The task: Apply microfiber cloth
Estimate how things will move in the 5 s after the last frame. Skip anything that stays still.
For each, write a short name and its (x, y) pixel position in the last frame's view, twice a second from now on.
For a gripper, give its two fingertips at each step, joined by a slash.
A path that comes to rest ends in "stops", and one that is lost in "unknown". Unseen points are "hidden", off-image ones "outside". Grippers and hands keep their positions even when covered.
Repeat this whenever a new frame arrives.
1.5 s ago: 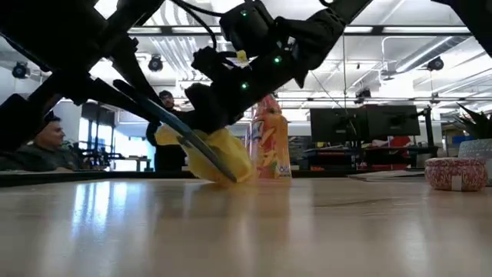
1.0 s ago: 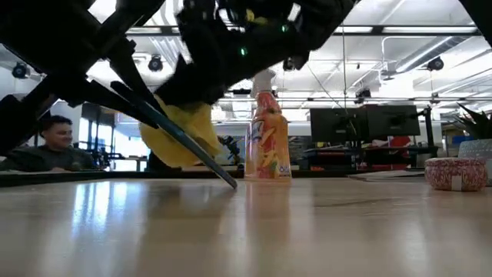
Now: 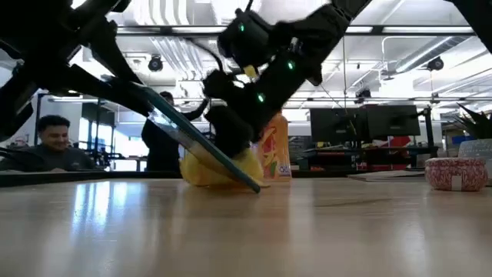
yellow microfiber cloth: (224, 165) (237, 169) (250, 172) (250, 173) (233, 172) (202, 148) (171, 123) (211, 148) (215, 149) (229, 156) (243, 153)
teal tablet: (187, 135) (181, 125) (174, 114) (172, 111) (176, 119) (171, 124) (165, 129) (176, 142) (178, 142) stops
left gripper: (148, 115)/(157, 102) (142, 106)/(150, 94) (135, 96)/(143, 85) (133, 94)/(140, 83) (138, 102)/(145, 92) (133, 114)/(140, 103) (129, 125)/(135, 115) (138, 138)/(145, 125) (141, 138)/(148, 125) (150, 138)/(155, 125) (158, 144)/(163, 133)
right gripper: (219, 162)/(214, 156) (233, 166)/(227, 160) (247, 170)/(240, 164) (242, 173)/(236, 167) (208, 174)/(204, 168) (172, 124)/(166, 117) (136, 74)/(128, 65) (188, 115)/(183, 107) (188, 116)/(182, 109) (211, 126)/(204, 119) (228, 117)/(214, 105)

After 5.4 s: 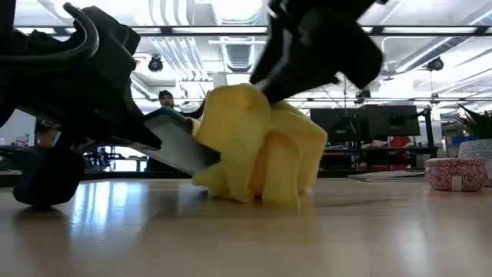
yellow microfiber cloth: (258, 146) (242, 154) (229, 160) (229, 160) (229, 159) (229, 158) (229, 160) (229, 161) (246, 185) (202, 164) (208, 109)
teal tablet: (182, 142) (188, 138) (192, 135) (208, 125) (218, 110) (229, 94) (251, 115) (291, 113) (296, 100) (305, 105) (289, 99)
left gripper: (161, 145)/(165, 134) (166, 146)/(171, 134) (171, 146)/(177, 134) (183, 123)/(188, 115) (194, 113)/(198, 104) (204, 104)/(208, 94) (199, 114)/(201, 105) (208, 125)/(224, 99) (240, 172)/(255, 165) (181, 136)/(192, 131) (198, 48)/(210, 37)
right gripper: (264, 104)/(249, 84) (237, 74)/(226, 61) (239, 42)/(231, 31) (270, 129)/(262, 105) (265, 119)/(263, 100) (261, 109)/(264, 94) (282, 118)/(284, 104) (314, 121)/(315, 108) (324, 115)/(327, 102) (331, 123)/(333, 110) (312, 121)/(314, 108)

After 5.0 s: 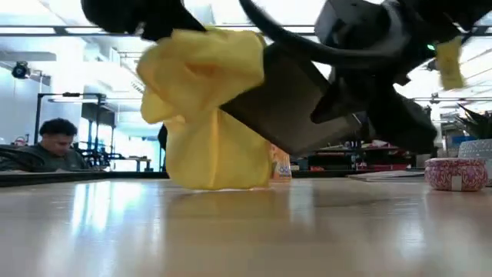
yellow microfiber cloth: (208, 109) (211, 112) (180, 139) (179, 136) (177, 137) (156, 148) (135, 149) (139, 161) (146, 175) (147, 179) (140, 178)
teal tablet: (289, 99) (274, 105) (278, 104) (275, 110) (276, 98) (294, 96) (311, 137) (294, 157) (263, 159) (258, 169) (253, 176)
left gripper: (198, 48)/(210, 37) (211, 58)/(220, 49) (183, 93)/(194, 87) (184, 89)/(195, 82) (176, 91)/(186, 83) (147, 108)/(158, 101) (130, 109)/(141, 104) (151, 131)/(159, 125) (163, 155)/(169, 145) (156, 162)/(162, 151) (141, 165)/(150, 156)
right gripper: (312, 121)/(314, 108) (300, 126)/(303, 113) (305, 123)/(308, 110) (301, 128)/(303, 114) (299, 110)/(301, 96) (315, 91)/(318, 80) (324, 123)/(321, 112) (306, 141)/(300, 130) (264, 159)/(270, 135) (246, 158)/(255, 123) (264, 147)/(257, 130)

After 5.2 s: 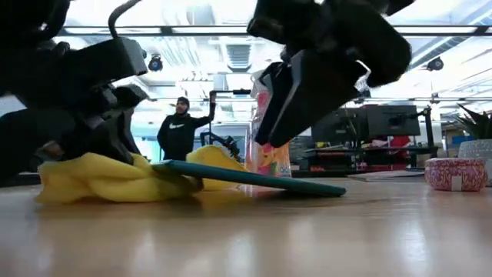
yellow microfiber cloth: (135, 178) (135, 156) (136, 134) (166, 120) (217, 113) (242, 108) (251, 103) (262, 105) (205, 157) (207, 162) (145, 149)
teal tablet: (248, 178) (244, 185) (241, 192) stops
left gripper: (134, 165)/(144, 158) (135, 134)/(144, 125) (136, 102)/(145, 92) (158, 78)/(166, 67) (193, 58)/(201, 48) (230, 42)/(239, 33) (196, 62)/(216, 44) (131, 108)/(165, 98) (140, 179)/(159, 173) (158, 182)/(164, 176) (158, 182)/(164, 176)
right gripper: (274, 147)/(259, 143) (271, 170)/(257, 161) (267, 192)/(255, 180) (268, 160)/(265, 153) (273, 91)/(283, 97) (245, 75)/(281, 77) (271, 91)/(279, 77) (305, 87)/(300, 77) (251, 155)/(245, 145) (228, 163)/(223, 155) (184, 160)/(177, 147)

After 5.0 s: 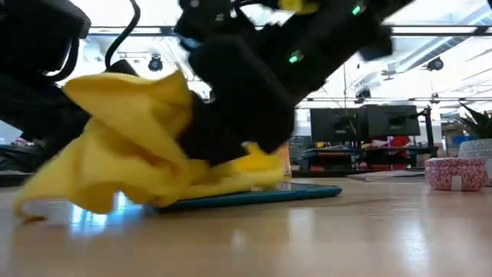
yellow microfiber cloth: (145, 149) (108, 146) (170, 147) (232, 148) (214, 152) (206, 154) (232, 144) (252, 136) (226, 153) (222, 155) (230, 153)
teal tablet: (241, 195) (238, 196) (223, 193) (207, 190) stops
left gripper: (158, 182)/(164, 176) (158, 182)/(164, 176) (165, 184)/(171, 178) (173, 187)/(178, 180) stops
right gripper: (184, 160)/(177, 147) (125, 178)/(123, 168) (185, 163)/(180, 154) (245, 149)/(238, 141) (211, 168)/(206, 160) (212, 179)/(208, 171) (246, 154)/(242, 145) (273, 133)/(267, 124) (244, 161)/(239, 153) (242, 168)/(235, 158) (261, 137)/(251, 128)

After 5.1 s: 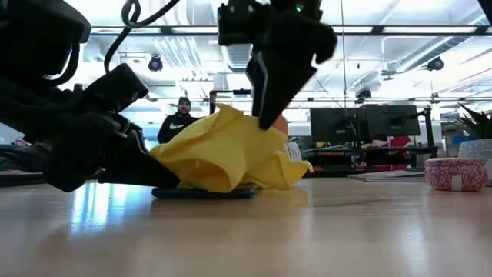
yellow microfiber cloth: (231, 153) (235, 163) (237, 168) (243, 178) (241, 173) (238, 169) (231, 171) (227, 175) (256, 178) (239, 179) (187, 186)
teal tablet: (204, 189) (204, 189) (204, 189) (204, 189) (204, 189) (204, 190) (214, 192) (234, 195) stops
right gripper: (265, 129)/(254, 121) (220, 112)/(209, 107) (233, 134)/(227, 129) (238, 173)/(228, 166) (232, 174)/(224, 168) (230, 175)/(222, 169) (231, 172)/(224, 165) (236, 163)/(228, 156) (251, 160)/(244, 153) (234, 165)/(227, 157) (192, 174)/(185, 166)

